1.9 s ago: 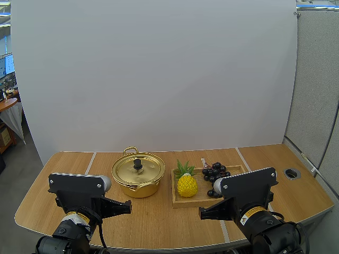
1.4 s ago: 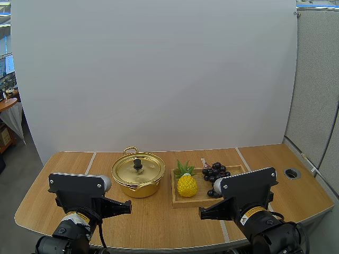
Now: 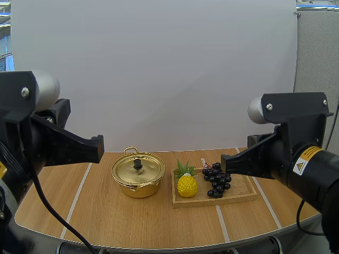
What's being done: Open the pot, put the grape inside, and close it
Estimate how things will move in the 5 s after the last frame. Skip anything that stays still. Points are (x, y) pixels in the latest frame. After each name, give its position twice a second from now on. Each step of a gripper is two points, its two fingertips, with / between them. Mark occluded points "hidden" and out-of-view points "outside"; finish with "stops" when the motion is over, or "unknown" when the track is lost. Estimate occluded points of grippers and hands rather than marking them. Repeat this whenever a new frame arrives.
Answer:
left gripper: (61, 107)/(67, 108) (81, 117)/(86, 117) (89, 130)/(99, 131) (83, 135)/(111, 139) (98, 140)/(121, 146) (113, 146)/(132, 153) (126, 150)/(141, 157) (131, 153)/(144, 159) (132, 158)/(143, 162) (134, 163)/(141, 165) outside
right gripper: (249, 140)/(255, 140) (245, 134)/(250, 133) (234, 150)/(243, 149) (223, 156)/(253, 152) (223, 156)/(253, 152) (223, 156)/(253, 152) (223, 155)/(252, 152) (222, 154)/(252, 151) stops

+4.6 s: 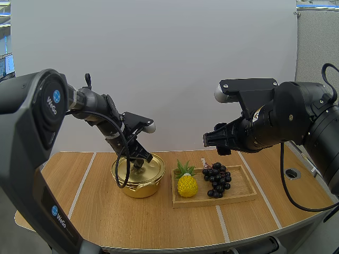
bunch of dark grapes: (217, 179) (217, 179) (217, 179) (217, 179) (217, 179) (217, 179) (217, 179) (217, 179) (218, 179) (219, 179) (211, 172)
right gripper: (222, 153)/(252, 150) (221, 152)/(250, 149) (219, 151)/(248, 147) (217, 149)/(246, 146) (215, 154)/(241, 151) (212, 159)/(236, 157) (209, 165)/(232, 162) (208, 172)/(230, 168) (208, 179)/(228, 176) (210, 182)/(226, 178) (205, 173)/(218, 171)

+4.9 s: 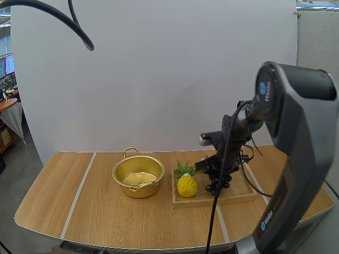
bunch of dark grapes: (217, 176) (190, 158) (164, 140) (145, 140) (140, 163) (139, 171) (137, 174) stops
right gripper: (210, 177)/(223, 175) (182, 158)/(196, 155) (154, 139)/(168, 135) (135, 139)/(149, 135) (132, 164)/(145, 160) (131, 173)/(146, 169) (129, 171)/(147, 165) (129, 145)/(152, 136) (141, 126)/(170, 114) (169, 144)/(200, 128) (196, 162)/(230, 142)

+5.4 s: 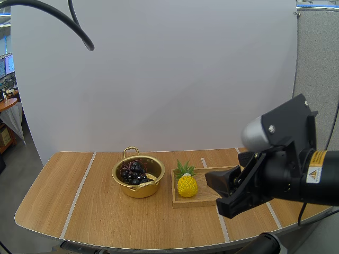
gold pot lid with black knob: hidden hidden hidden (97, 1) (100, 27) (113, 88) (127, 137) (133, 151) (136, 158) (139, 162) (137, 161)
left gripper: outside outside outside outside (93, 22)/(102, 24) (107, 83)/(116, 86) (122, 131)/(130, 134) (129, 146)/(136, 149) (132, 153)/(139, 156) (135, 158)/(141, 161) (133, 157)/(139, 160)
right gripper: (207, 177)/(240, 157) (228, 171)/(233, 168) stops

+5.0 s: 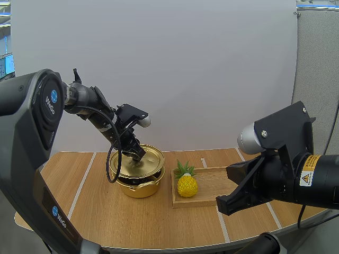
gold pot lid with black knob: (137, 161) (137, 165) (138, 166) stops
left gripper: (133, 157)/(139, 160) (133, 160)/(139, 164) (132, 161)/(141, 167) (131, 162)/(144, 170) (130, 134)/(146, 142) (112, 93)/(142, 104) (93, 103)/(116, 111) (74, 114)/(90, 117) (62, 126)/(72, 127) (77, 148)/(82, 149) (89, 160)/(93, 161)
right gripper: (228, 171)/(233, 168) (228, 171)/(233, 168) (228, 171)/(233, 168) (228, 171)/(233, 168) (228, 171)/(233, 168) (228, 171)/(233, 168) (234, 156)/(239, 153) (240, 141)/(245, 139) (243, 132)/(248, 131) (235, 148)/(239, 147) (227, 165)/(231, 164)

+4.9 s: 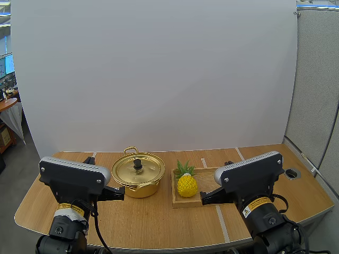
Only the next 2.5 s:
left gripper: (88, 158)/(93, 158) (89, 172)/(93, 172) (89, 177)/(93, 178) stops
right gripper: (226, 163)/(231, 162) (228, 175)/(233, 174) (229, 180)/(234, 179) stops

